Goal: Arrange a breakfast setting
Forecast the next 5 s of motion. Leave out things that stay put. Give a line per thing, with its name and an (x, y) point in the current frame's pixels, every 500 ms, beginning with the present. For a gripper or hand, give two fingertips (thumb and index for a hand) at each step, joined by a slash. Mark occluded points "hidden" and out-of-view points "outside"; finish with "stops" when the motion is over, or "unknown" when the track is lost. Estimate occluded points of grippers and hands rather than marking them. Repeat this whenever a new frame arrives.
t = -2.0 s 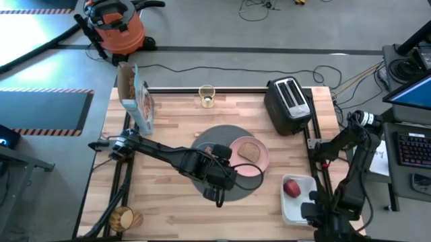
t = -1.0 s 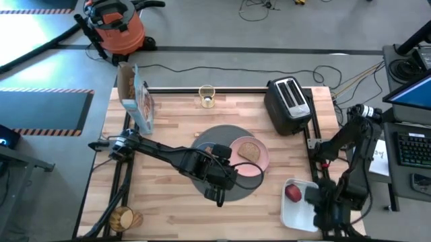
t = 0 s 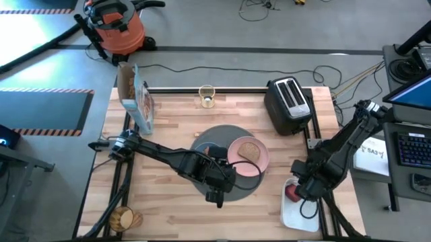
white rectangular tray: (300, 205) (300, 205) (300, 207) (302, 212) (306, 217) stops
red apple: (293, 193) (293, 193) (292, 194) (294, 199) (297, 204) (299, 204) (299, 205) (298, 209) (297, 211) hidden hidden
robot's left gripper: (228, 171)/(227, 179) (228, 171)/(227, 179) (227, 171)/(227, 179) (227, 171)/(227, 179) (227, 171)/(226, 179) (226, 171)/(225, 178) (225, 170)/(225, 178) (225, 172)/(224, 179) (225, 171)/(224, 179) (219, 169)/(217, 177) (213, 168)/(211, 175)
robot's right gripper: (300, 181)/(302, 177) (295, 183)/(297, 178) (291, 186)/(291, 182) (292, 186)/(292, 184) (298, 194)/(298, 194) (302, 195)/(301, 194) (309, 197)/(310, 193) (307, 194)/(308, 191) (310, 202)/(313, 196) (301, 207)/(305, 204) (296, 215)/(302, 211)

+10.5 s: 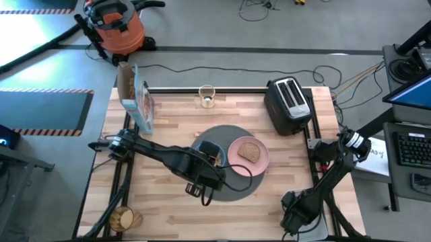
red apple: hidden hidden hidden (263, 170) (251, 162) (247, 163) stops
hand on the left: outside outside outside outside outside outside (191, 9)/(187, 11) (188, 19)/(186, 22) (182, 24)/(179, 28) (181, 26)/(178, 30) (182, 28)/(179, 32)
hand on the right: outside outside outside outside (290, 5)/(294, 7) (276, 28)/(279, 32) (235, 28)/(235, 37) (216, 7)/(212, 10) (215, 1)/(208, 2) (212, 17)/(211, 23) (208, 36)/(215, 50)
robot's left gripper: (211, 165)/(209, 172) (213, 163)/(211, 171) (210, 161)/(208, 168) (212, 154)/(212, 162) (208, 153)/(210, 160) (205, 153)/(208, 161) (205, 152)/(207, 160) (203, 147)/(205, 155) (197, 159)/(200, 167) (178, 191)/(181, 198) (149, 193)/(154, 199)
robot's right gripper: (298, 223)/(307, 214) (300, 224)/(306, 215) (289, 215)/(296, 208) (256, 174)/(262, 164) (247, 161)/(253, 153) (241, 165)/(248, 155) (240, 166)/(248, 154) (241, 161)/(250, 148) (247, 168)/(254, 153) (249, 173)/(255, 157) (248, 175)/(254, 159)

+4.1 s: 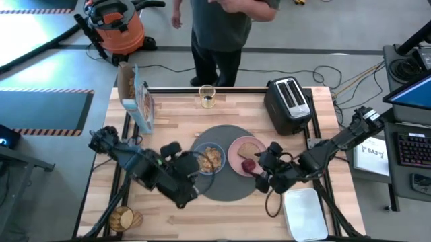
hand on the left: (181, 25)/(177, 28) (181, 27)/(178, 30) (182, 29)/(180, 33) (182, 30)/(179, 34) (170, 29)/(167, 33) (140, 29)/(136, 32) outside outside outside outside outside
hand on the right: (215, 1)/(208, 1) (211, 21)/(212, 28) (207, 40)/(215, 55) (205, 55)/(217, 75) (201, 52)/(209, 67) (174, 49)/(181, 62) (129, 66)/(134, 76) (103, 78)/(108, 84) (92, 81)/(99, 85) (84, 84)/(92, 87) outside
robot's left gripper: (195, 165)/(198, 173) (172, 195)/(176, 202) (145, 195)/(150, 200) (137, 201)/(143, 205) (129, 214)/(136, 218) (130, 222)/(137, 225) (132, 223)/(139, 225) (131, 222)/(138, 224) (131, 220)/(137, 223) (134, 218)/(134, 219) (136, 216)/(136, 216)

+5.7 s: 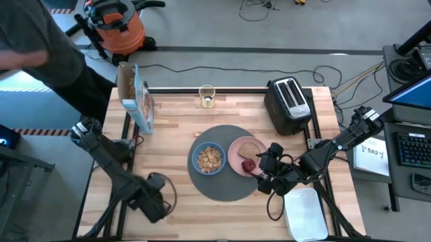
hand on the right: outside outside outside (132, 68)/(137, 74) (123, 72)/(129, 77) (61, 78)/(71, 80) (20, 65)/(30, 68) outside outside outside outside
robot's left gripper: (153, 203)/(153, 203) (167, 175)/(167, 175) (186, 138)/(186, 138) (214, 121)/(214, 121) (215, 124)/(215, 124) (217, 132)/(217, 132) (217, 132)/(217, 132) (217, 133)/(216, 135) (219, 126)/(218, 132) (213, 109)/(214, 115) (205, 96)/(206, 102)
robot's right gripper: (250, 173)/(256, 157) (250, 173)/(256, 157) (250, 173)/(256, 157) (250, 173)/(256, 157) (250, 174)/(255, 157) (249, 174)/(255, 158) (246, 176)/(251, 159) (247, 181)/(251, 164) (247, 181)/(251, 165) (244, 179)/(249, 163) (246, 168)/(252, 153)

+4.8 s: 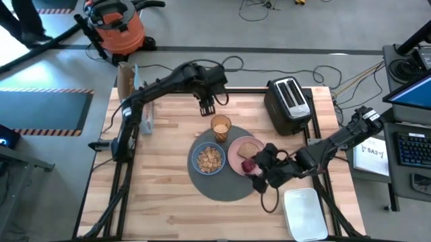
clear yellowish cup: hidden hidden hidden hidden (205, 98) (203, 100) (201, 102) stops
spoon with light blue handle: hidden hidden hidden hidden hidden hidden hidden (201, 103) (199, 97) (188, 117) (178, 148)
robot's left gripper: (208, 95)/(209, 101) (202, 97)/(202, 103) (204, 95)/(205, 101) (207, 92)/(208, 98) (208, 89)/(209, 95) (209, 90)/(209, 96) (214, 92)/(214, 97) (212, 92)/(212, 92) (212, 79)/(212, 79) (192, 96)/(192, 96) (181, 130)/(181, 130)
robot's right gripper: (245, 175)/(251, 159) (246, 165)/(252, 150) (251, 163)/(257, 149) stops

